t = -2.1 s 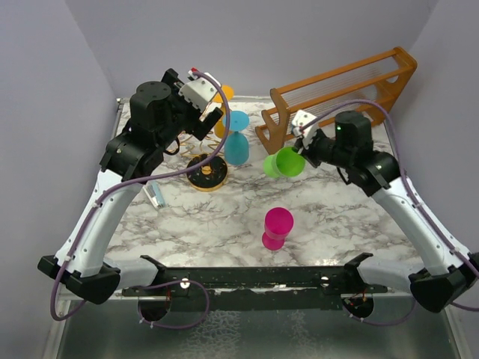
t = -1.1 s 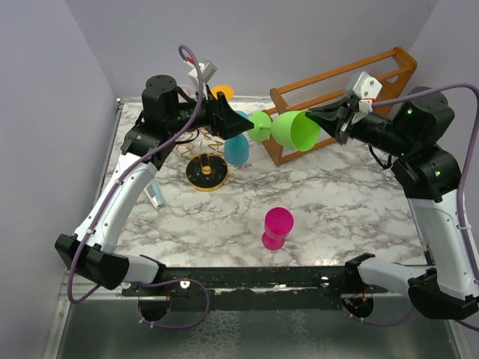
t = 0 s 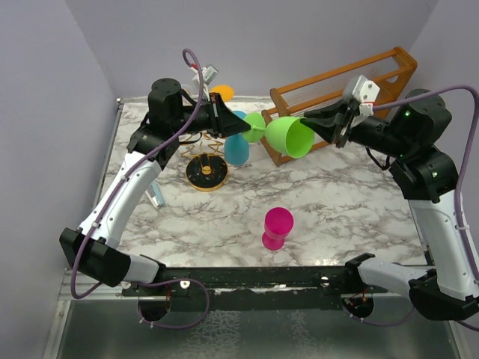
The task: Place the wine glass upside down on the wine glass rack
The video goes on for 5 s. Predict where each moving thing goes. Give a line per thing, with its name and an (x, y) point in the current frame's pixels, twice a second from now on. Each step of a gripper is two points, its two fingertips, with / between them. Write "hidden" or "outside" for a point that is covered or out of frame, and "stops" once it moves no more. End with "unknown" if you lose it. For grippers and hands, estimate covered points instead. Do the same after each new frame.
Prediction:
green wine glass: (282, 135) (263, 131) (229, 146) (188, 166) (162, 168) (163, 157) (172, 158) (182, 158) (184, 161) (184, 164) (182, 169)
robot's left gripper: (250, 126)/(250, 126) (228, 108)/(229, 109) (201, 116)/(202, 117) (164, 138)/(165, 139) (138, 140)/(139, 140) (146, 123)/(146, 124) (163, 124)/(163, 125) (177, 127)/(177, 128) (180, 131)/(180, 132) (180, 134)/(180, 135) (178, 139)/(178, 139)
robot's right gripper: (302, 118)/(304, 112) (305, 152)/(323, 114) (303, 168)/(318, 131) (292, 189)/(302, 159) (295, 187)/(307, 158) stops

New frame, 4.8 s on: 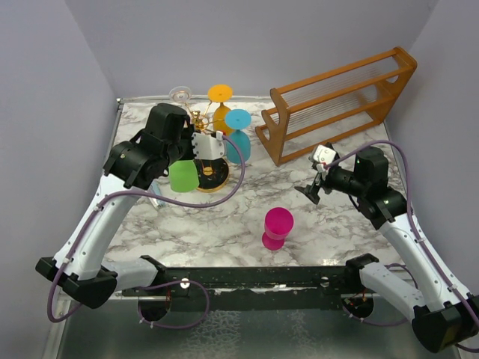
pink wine glass: (277, 228) (277, 228) (277, 228) (277, 228) (277, 228) (277, 228) (277, 228) (277, 228) (276, 229) (273, 211) (300, 160)
robot's left gripper: (178, 136)/(179, 137) (177, 142)/(177, 143) (177, 145)/(177, 146) (176, 147)/(177, 152) (176, 149)/(178, 157) (169, 122)/(189, 153) (141, 97)/(172, 121) (140, 98)/(172, 121) (144, 97)/(175, 119) (155, 75)/(188, 95) (196, 58)/(224, 80)
robot's right gripper: (295, 186)/(309, 158) (296, 186)/(309, 158) (296, 186)/(310, 158) (296, 186)/(310, 159) (296, 186)/(310, 159) (293, 188)/(299, 162) (283, 214)/(282, 188) (275, 217)/(274, 204) (273, 213)/(273, 211) (271, 196)/(271, 194) (310, 144)/(310, 142)

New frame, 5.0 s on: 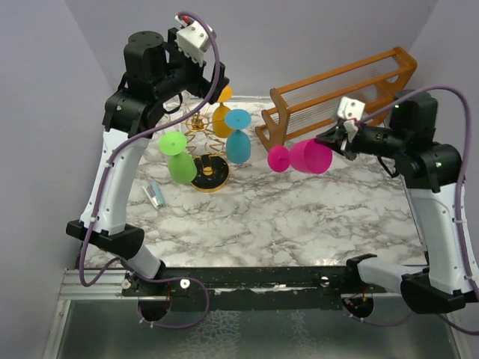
pink wine glass: (302, 156) (303, 119) (302, 98) (302, 97) (301, 95) (300, 96) (298, 97) (289, 98) (262, 121) (234, 145) (206, 170)
robot's left gripper: (201, 58)/(228, 79) (239, 75)/(256, 83) (249, 83)/(260, 85) (253, 90)/(262, 87) (266, 99)/(269, 98) (266, 99)/(270, 98) (265, 100)/(266, 100) (253, 86)/(253, 86) (226, 85)/(227, 86) (199, 118)/(200, 119) (191, 138)/(191, 139)
robot's right gripper: (314, 140)/(314, 138) (333, 95)/(334, 93) (320, 83)/(321, 81) (323, 80)/(324, 79) (321, 77)/(322, 75) (320, 79)/(321, 77) (318, 81)/(319, 80) (315, 110)/(331, 81) (322, 127)/(340, 91) (321, 131)/(339, 96) (319, 134)/(336, 99)

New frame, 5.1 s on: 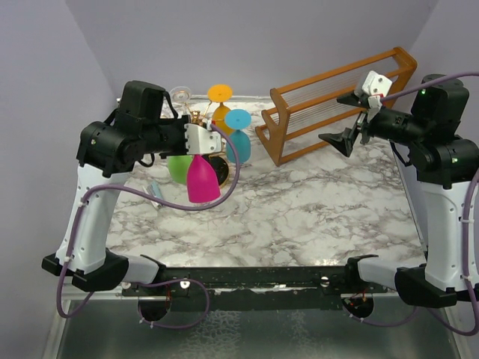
pink wine glass: (202, 174) (202, 167) (202, 165) (203, 165) (205, 164) (206, 165) (207, 167) (209, 169) (212, 172) stops
robot's left gripper: (191, 138)/(191, 139) (197, 132)/(197, 133) (197, 135)/(197, 136) (203, 133)/(203, 134) (206, 133)/(206, 134) (208, 133)/(207, 134) (209, 136)/(209, 137) (212, 139)/(212, 140) stops

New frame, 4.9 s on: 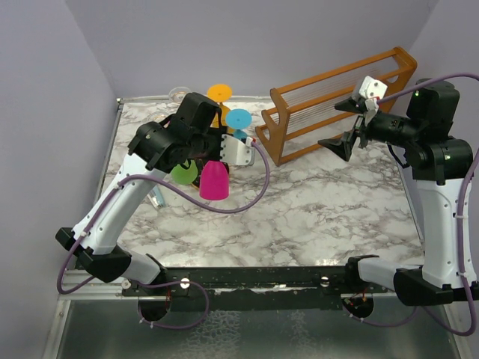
pink wine glass: (214, 173) (215, 174) (219, 158) stops
robot's left gripper: (214, 141)/(214, 142) (215, 143)/(215, 146) (213, 145)/(212, 156) (211, 145)/(211, 160) (138, 95)/(167, 121) (104, 100)/(144, 104) (95, 108)/(135, 109) (94, 108)/(134, 109) (104, 105)/(144, 109) (106, 117)/(146, 121) (107, 117)/(146, 122)
robot's right gripper: (319, 140)/(334, 106) (319, 141)/(334, 107) (320, 141)/(335, 107) (320, 143)/(337, 110) (337, 129)/(363, 106) (346, 109)/(381, 98) (356, 112)/(395, 99) (356, 125)/(394, 109) (352, 130)/(388, 113) stops

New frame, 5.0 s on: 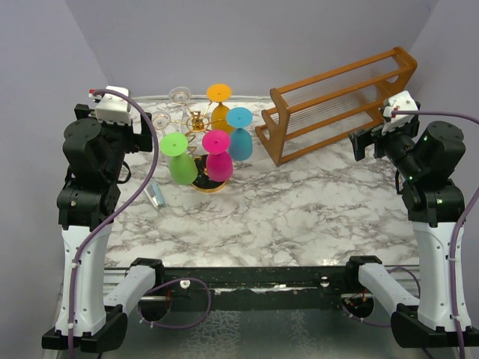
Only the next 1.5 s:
robot's left gripper: (107, 117)/(146, 122) (109, 119)/(148, 124) (111, 122)/(149, 126) (113, 124)/(151, 129)

